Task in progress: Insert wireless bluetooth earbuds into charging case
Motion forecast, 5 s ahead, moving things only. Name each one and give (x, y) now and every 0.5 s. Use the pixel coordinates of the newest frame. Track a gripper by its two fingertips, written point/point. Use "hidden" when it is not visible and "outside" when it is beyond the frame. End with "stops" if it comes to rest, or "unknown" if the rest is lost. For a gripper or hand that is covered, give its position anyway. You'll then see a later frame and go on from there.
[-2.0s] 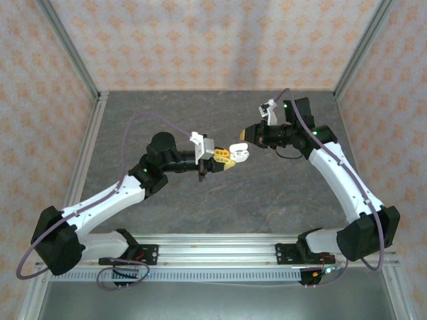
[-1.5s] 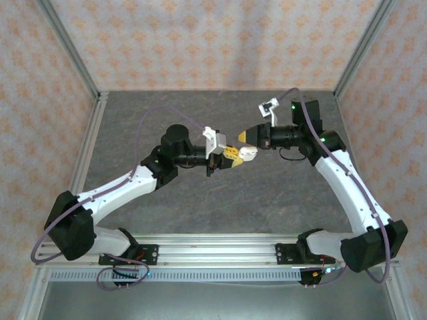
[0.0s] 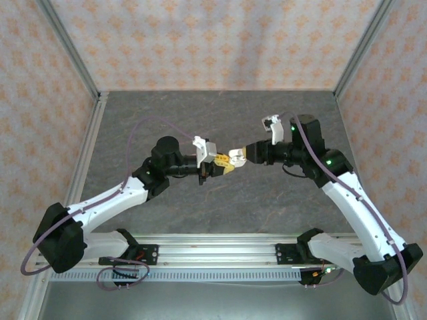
white earbud charging case: (237, 158) (228, 161) (227, 160) (227, 161) (227, 160) (226, 160) (226, 161) (226, 161) (227, 162) (229, 164) (230, 164)
robot's left gripper: (233, 164)/(233, 164) (225, 167)/(226, 168) (224, 167)/(224, 168) (224, 170)/(224, 170) (223, 169)/(224, 170) (224, 169)/(224, 169) (223, 168)/(224, 169) (223, 168)/(223, 169) (224, 170)/(224, 171) stops
robot's right gripper: (242, 153)/(248, 148) (246, 152)/(252, 147) (230, 170)/(234, 165) (223, 170)/(227, 164) (225, 170)/(227, 168) (224, 171)/(229, 165) (233, 159)/(238, 154) (230, 161)/(232, 159) (240, 152)/(247, 147) (229, 149)/(234, 146) (240, 157)/(243, 154)

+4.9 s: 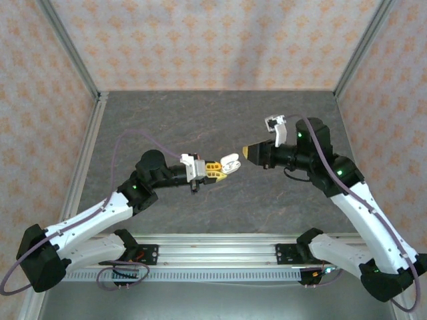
white earbud charging case: (230, 164) (230, 165) (231, 165) (231, 165) (230, 165) (231, 165) (231, 167) (230, 165) (228, 149) (223, 142) (213, 151)
robot's left gripper: (226, 171)/(226, 172) (226, 173)/(226, 174) (227, 172)/(227, 173) (227, 172)/(227, 173) (227, 172)/(227, 173) (227, 172)/(227, 173) (227, 173)/(227, 174) (226, 172)/(226, 173) (221, 151)/(221, 152) (230, 135)/(230, 135) (210, 152)/(211, 152)
robot's right gripper: (242, 153)/(245, 150) (236, 163)/(238, 161) (237, 165)/(241, 160) (234, 166)/(236, 163) (228, 169)/(229, 167) (236, 140)/(238, 138) (223, 155)/(225, 153) (233, 167)/(234, 165) (245, 162)/(253, 156) (252, 162)/(263, 159) (252, 163)/(266, 161)

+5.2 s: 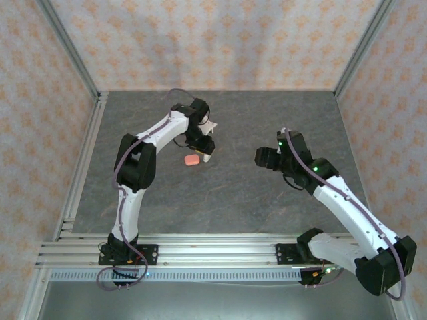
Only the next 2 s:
white earbud charging case: (207, 156) (212, 164) stops
robot's left gripper: (206, 150)/(212, 153) (171, 122)/(192, 131) (138, 148)/(161, 153) (131, 147)/(154, 148) (130, 145)/(154, 145)
robot's right gripper: (258, 158)/(276, 156) (291, 154)/(318, 155) (293, 153)/(317, 155) (294, 146)/(317, 150) (293, 146)/(317, 149)

